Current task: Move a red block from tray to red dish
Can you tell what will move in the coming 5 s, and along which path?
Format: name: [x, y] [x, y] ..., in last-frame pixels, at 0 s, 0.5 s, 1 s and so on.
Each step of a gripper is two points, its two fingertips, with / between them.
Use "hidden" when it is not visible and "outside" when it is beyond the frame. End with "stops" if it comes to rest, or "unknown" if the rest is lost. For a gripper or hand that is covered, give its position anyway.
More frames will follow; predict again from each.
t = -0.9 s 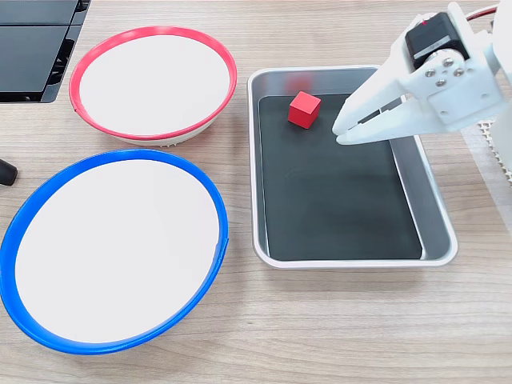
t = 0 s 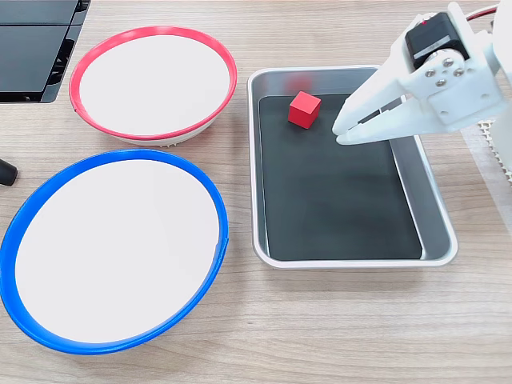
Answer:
red block: [304, 110] [304, 110] [304, 110] [304, 110] [305, 109] [307, 104] [245, 32] [154, 22] [161, 110] stops
white robot gripper: [334, 131]/[338, 141] [334, 131]/[338, 141] [348, 40]/[353, 46] [322, 35]/[309, 65] [314, 87]/[301, 114] [310, 98]/[300, 118] [282, 30]/[250, 46] outside [79, 10]/[146, 24] [205, 23]/[230, 38] [298, 66]/[300, 79]

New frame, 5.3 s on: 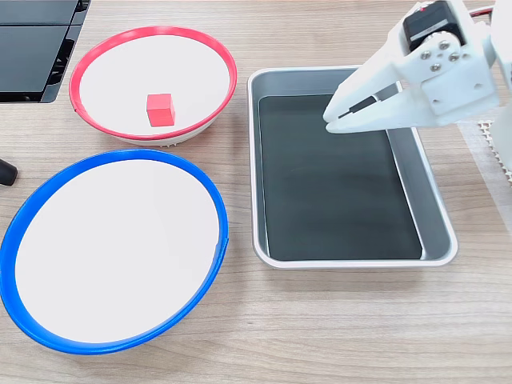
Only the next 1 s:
white robot gripper: [325, 119]/[328, 129] [332, 126]/[336, 136] [332, 126]/[336, 136]

